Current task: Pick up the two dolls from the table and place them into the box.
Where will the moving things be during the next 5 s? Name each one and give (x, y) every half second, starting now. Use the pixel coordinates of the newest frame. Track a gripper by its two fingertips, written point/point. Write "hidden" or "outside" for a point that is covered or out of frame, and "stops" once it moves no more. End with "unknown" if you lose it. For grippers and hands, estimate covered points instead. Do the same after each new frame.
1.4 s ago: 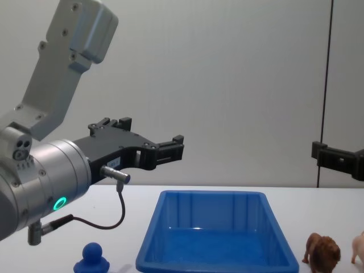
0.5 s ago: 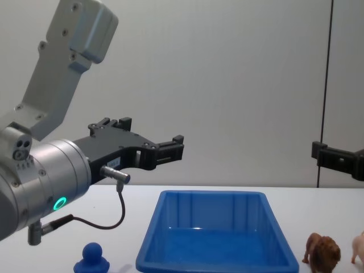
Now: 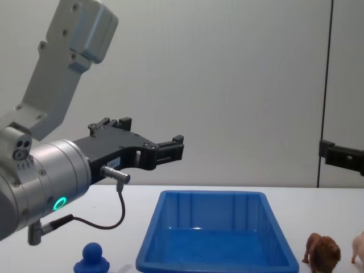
pink toy pig: (363, 249) (363, 249) (363, 249) (363, 249) (363, 249) (363, 249) (361, 248) (358, 225) (338, 193) (291, 169) (243, 206)
robot's right gripper: (324, 144)/outside (344, 166)/outside (359, 202)/outside (355, 237)/outside (344, 256)/outside (344, 268)/outside (355, 268)/outside (359, 252)/outside (339, 189)/(354, 184) (290, 159)/(304, 154) (243, 191)/(261, 182)

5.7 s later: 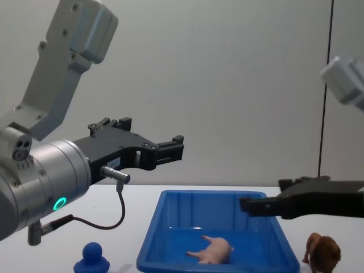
pink toy pig: (213, 252) (213, 252) (213, 252) (213, 252) (213, 252) (213, 252) (213, 252) (211, 252) (207, 251) stops
brown toy lion: (322, 254) (322, 254) (322, 254) (322, 254) (322, 253) (321, 238) (309, 196) (277, 183) (237, 241) (233, 259) (234, 260)
robot's right gripper: (241, 198)/(278, 183) (288, 205)/(326, 192) (311, 231)/(349, 217) (305, 251)/(343, 237) (305, 259)/(333, 249) (311, 250)/(328, 244) (303, 194)/(321, 188) (267, 158)/(284, 153) (235, 181)/(261, 171) (245, 179)/(282, 167) (276, 180)/(312, 169)

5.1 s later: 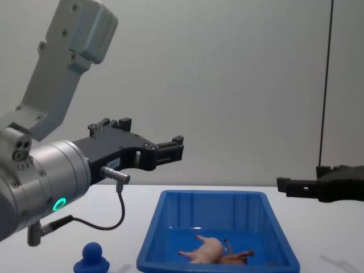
blue rubber duck: (92, 262) (92, 262) (92, 262) (92, 262) (92, 262) (92, 262) (92, 262) (94, 254) (101, 232) (108, 211) (129, 185)
robot's left gripper: (127, 128)/(175, 147) (112, 136)/(161, 155) (89, 160)/(139, 177) (74, 202)/(122, 217) (64, 238)/(108, 256) (56, 252)/(98, 272) (58, 251)/(98, 270) (69, 254)/(106, 271) (96, 260)/(116, 271) (106, 234)/(122, 243) (119, 179)/(131, 187)
robot's right gripper: (279, 180)/(315, 170) (287, 181)/(323, 171) (290, 181)/(326, 171) stops

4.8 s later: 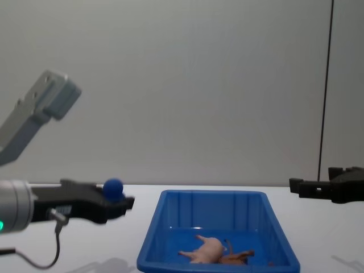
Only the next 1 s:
blue rubber duck: (113, 198) (154, 165) (187, 213)
robot's left gripper: (109, 196)/(123, 205) (150, 160)/(164, 168) (183, 146)/(215, 162)

